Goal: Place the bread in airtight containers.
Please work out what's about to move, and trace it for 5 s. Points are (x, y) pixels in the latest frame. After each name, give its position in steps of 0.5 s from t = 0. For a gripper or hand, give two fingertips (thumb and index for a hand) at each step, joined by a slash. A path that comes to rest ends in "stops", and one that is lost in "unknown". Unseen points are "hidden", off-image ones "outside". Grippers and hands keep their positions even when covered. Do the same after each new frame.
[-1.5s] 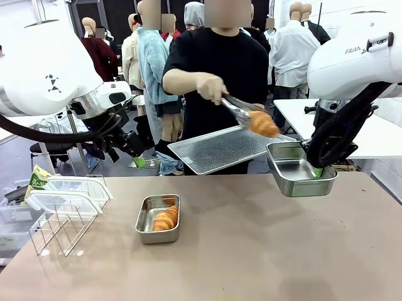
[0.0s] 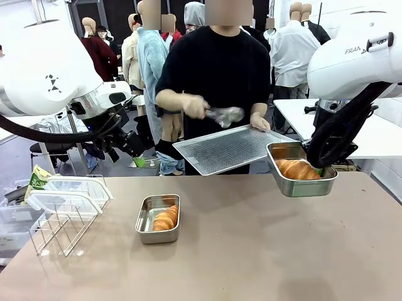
croissant: (298, 171) (298, 171) (298, 171) (297, 171) (296, 174) (290, 184) (284, 201) (285, 213) (282, 213) (279, 216) (278, 217)
stainless steel container: (301, 169) (301, 169) (301, 169) (301, 170) (299, 173) (293, 183) (286, 199) (287, 210) (284, 210) (281, 214) (281, 215)
metal tongs: (221, 115) (210, 123) (199, 130) (191, 136) (196, 133) stops
perforated metal tray: (231, 149) (221, 148) (210, 147) (203, 146) (209, 143) (212, 141) (211, 141) stops
hand on the left: (209, 107)/(202, 117) (200, 116)/(193, 125) (191, 124)/(183, 132) (185, 130)/(176, 137) (192, 126)/(183, 134) stops
hand on the right: (262, 129)/(269, 130) (251, 129)/(258, 130) (240, 129)/(247, 130) (233, 129)/(240, 129) (241, 127)/(247, 128) stops
robot's right gripper: (319, 176)/(318, 176) (319, 176)/(318, 176) (319, 176)/(318, 176) (319, 176)/(318, 176) (319, 176)/(318, 176) (311, 189)/(310, 189) (299, 206)/(298, 206) (304, 218)/(303, 218) (300, 215)/(299, 215) (297, 219)/(296, 219) (300, 222)/(293, 222)

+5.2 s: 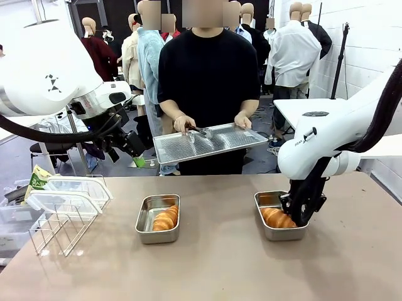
metal tongs: (197, 132) (197, 133) (197, 133) (197, 133) (198, 133) (203, 132) (207, 130) (239, 123) (274, 120) (300, 124) (320, 128)
perforated metal tray: (209, 144) (209, 144) (209, 144) (209, 144) (210, 144) (215, 142) (220, 139) (256, 129) (292, 125) (315, 128) (334, 132)
hand on the left: (194, 126)/(184, 134) (194, 126)/(184, 134) (194, 127)/(184, 134) (195, 127)/(185, 135) (195, 126)/(185, 135) (198, 125)/(189, 134) (202, 124)/(193, 133) (228, 120)/(222, 128) (261, 120)/(257, 127) (288, 124)/(284, 131) (311, 128)/(307, 135)
hand on the right: (243, 127)/(250, 129) (243, 127)/(250, 129) (243, 127)/(251, 129) (243, 127)/(251, 129) (244, 127)/(251, 128) (247, 125)/(254, 126) (251, 123)/(256, 124) (262, 114)/(268, 114) (277, 111)/(284, 111) (292, 115)/(298, 114) (305, 118)/(309, 118)
robot's right gripper: (304, 223)/(291, 223) (314, 214)/(287, 214) (315, 213)/(288, 213) (316, 214)/(288, 214) (316, 214)/(288, 214) (320, 210)/(291, 210) (344, 172)/(314, 166) (343, 160)/(315, 156) stops

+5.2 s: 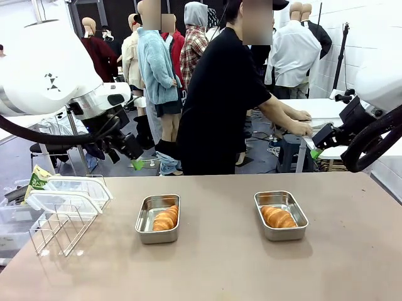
hand on the left: (312, 130)/(309, 137) (301, 136)/(295, 143) (253, 149)/(245, 155) (179, 166)/(172, 172) (167, 171)/(160, 176) (170, 172)/(163, 177) (173, 172)/(167, 177) (176, 172)/(170, 177) (175, 173)/(168, 177) (172, 173)/(166, 177) (171, 173)/(165, 177)
hand on the right: (306, 119)/(311, 119) (298, 118)/(305, 116) (278, 134)/(284, 133) (249, 162)/(254, 163) (243, 168)/(248, 170) (244, 170)/(250, 172) (247, 171)/(253, 173) (250, 171)/(255, 173) (250, 171)/(256, 173) (245, 170)/(250, 172) (243, 169)/(248, 172)
robot's left gripper: (139, 167)/(118, 161) (71, 186)/(75, 168) (32, 191)/(58, 172) (48, 190)/(71, 167) (47, 190)/(71, 167) (47, 190)/(70, 167) (33, 200)/(58, 177) (38, 204)/(61, 181) (42, 208)/(64, 186) (48, 208)/(69, 187) (52, 209)/(71, 188)

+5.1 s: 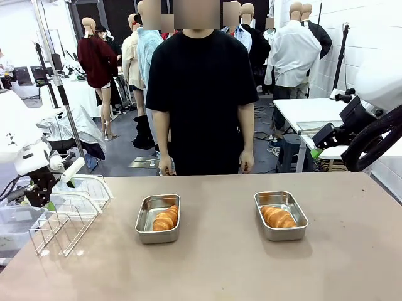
clear plastic lid: (65, 204) (65, 204) (64, 204) (64, 203) (58, 195) (49, 171) (60, 140) (131, 115) (180, 109) (190, 114) (191, 114)
robot's left gripper: (52, 209)/(72, 188) (54, 207)/(70, 190) (59, 203)/(66, 196) (61, 201)/(62, 199) (58, 195)/(60, 193) (35, 176)/(37, 174) (53, 131)/(55, 129) (130, 104)/(132, 102) (173, 102)/(175, 101) (184, 107)/(185, 105) (185, 109)/(186, 108)

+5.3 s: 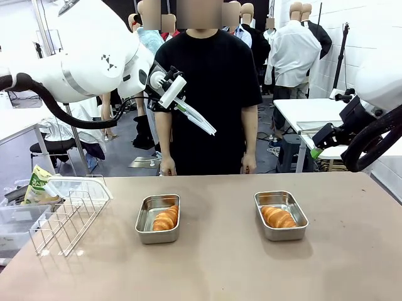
hand on the left: (174, 173)/(167, 177) (165, 111)/(171, 120) (174, 103)/(180, 110) stops
hand on the right: (244, 171)/(249, 173) (228, 123)/(232, 136) (207, 120)/(203, 129) (207, 118)/(206, 131) (206, 117)/(206, 132) (206, 118)/(206, 133) (206, 119)/(206, 134) (206, 119)/(207, 134) (206, 117)/(207, 134) (206, 115)/(207, 132) (208, 113)/(210, 129)
robot's left gripper: (185, 109)/(186, 108) (185, 109)/(186, 108) (185, 109)/(186, 108) (184, 109)/(186, 107) (184, 108)/(185, 107) (184, 108)/(185, 106) (181, 110)/(188, 102) (177, 116)/(193, 97) (173, 117)/(194, 95) stops

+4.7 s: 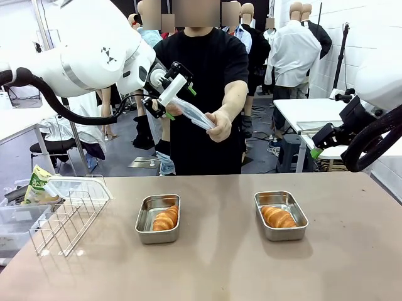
clear plastic lid: (191, 112) (193, 112) (177, 157) (160, 204) (158, 212) stops
hand on the left: (175, 102)/(181, 112) (175, 100)/(181, 111) (161, 146)/(151, 154) (144, 194)/(131, 201) (143, 203)/(130, 210) (146, 201)/(132, 210) (147, 202)/(136, 210) (147, 201)/(138, 209) (153, 189)/(151, 200) (158, 177)/(161, 191) (158, 174)/(159, 187)
hand on the right: (206, 114)/(207, 131) (209, 112)/(211, 128) (198, 154)/(197, 169) (179, 198)/(190, 209) (178, 204)/(188, 218) (179, 205)/(189, 220) (179, 205)/(189, 221) (178, 206)/(186, 219) (165, 217)/(170, 228) (150, 224)/(154, 238) (166, 206)/(170, 222)
robot's left gripper: (174, 117)/(194, 95) (174, 117)/(194, 95) (174, 117)/(194, 95) (135, 128)/(156, 106) (71, 155)/(96, 134) (48, 185)/(76, 168) (38, 173)/(60, 153) stops

